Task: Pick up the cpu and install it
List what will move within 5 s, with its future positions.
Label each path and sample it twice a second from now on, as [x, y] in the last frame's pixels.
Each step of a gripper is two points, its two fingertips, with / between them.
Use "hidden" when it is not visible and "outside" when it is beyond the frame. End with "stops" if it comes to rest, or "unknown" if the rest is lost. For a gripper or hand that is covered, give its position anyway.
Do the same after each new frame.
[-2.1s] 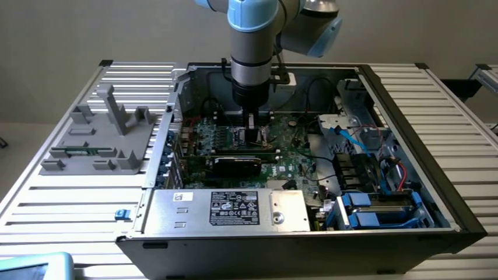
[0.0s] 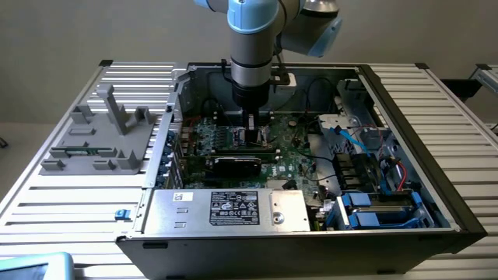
gripper: [250, 144]/[249, 130] [250, 144]/[249, 130] [250, 144]/[249, 130] [250, 144]/[249, 130] [250, 144]/[249, 130] [250, 144]/[249, 130] [250, 145]/[249, 129] [250, 145]/[249, 128] [251, 142]/[250, 125] [251, 136]/[250, 119] [252, 129]/[251, 112]

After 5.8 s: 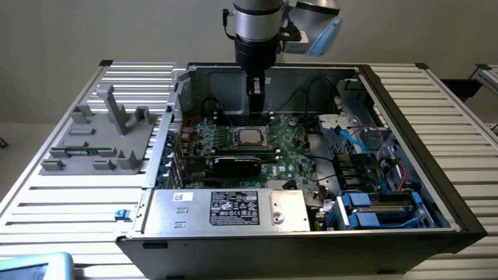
gripper: [255, 118]/[254, 101] [257, 114]/[256, 97] [258, 114]/[256, 97] [258, 114]/[256, 97] [258, 114]/[256, 98] [257, 111]/[257, 102] [257, 107]/[257, 106] [262, 107]/[262, 107] [271, 107]/[271, 107] [281, 108]/[281, 108] [289, 110]/[289, 110]

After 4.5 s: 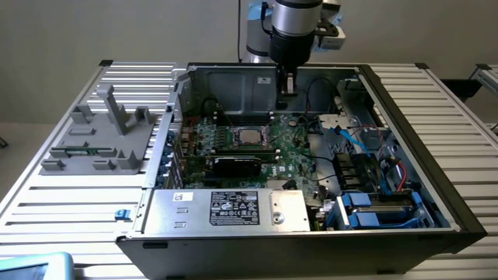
metal CPU socket retention bracket: [273, 131] [273, 131] [273, 131] [273, 131] [273, 131] [273, 131] [273, 131] [272, 130] [271, 129] [265, 128] [258, 129]
gripper: [281, 108]/[281, 108] [289, 110]/[289, 110] [294, 113]/[294, 113] [296, 116]/[296, 116] [297, 119]/[297, 118] [297, 121]/[297, 121] [295, 123]/[295, 123] [291, 124]/[291, 123] [284, 124]/[284, 123] [274, 123]/[274, 123] [265, 123]/[265, 123]

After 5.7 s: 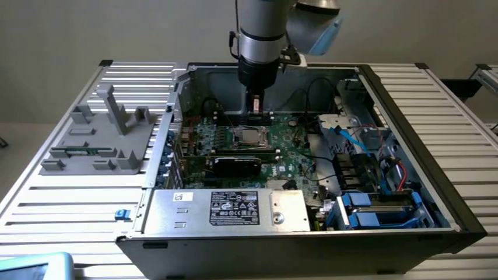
gripper: [251, 124]/[251, 124] [242, 127]/[242, 126] [238, 129]/[238, 129] [237, 132]/[237, 132] [236, 134]/[236, 134] [235, 135]/[235, 135] [235, 136]/[235, 136] [234, 137]/[234, 136] [234, 137]/[234, 137] [232, 137]/[232, 137] [226, 137]/[226, 136]

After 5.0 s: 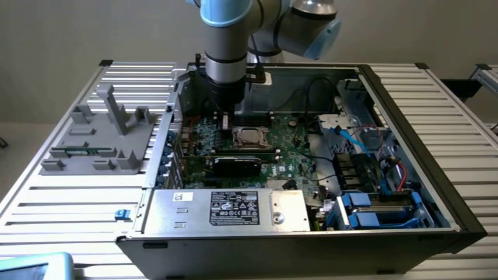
gripper: [226, 137]/[226, 136] [222, 132]/[222, 132] [218, 126]/[218, 126] [217, 120]/[217, 120] [218, 114]/[218, 113] [217, 107]/[217, 107] [214, 103]/[214, 102] stops

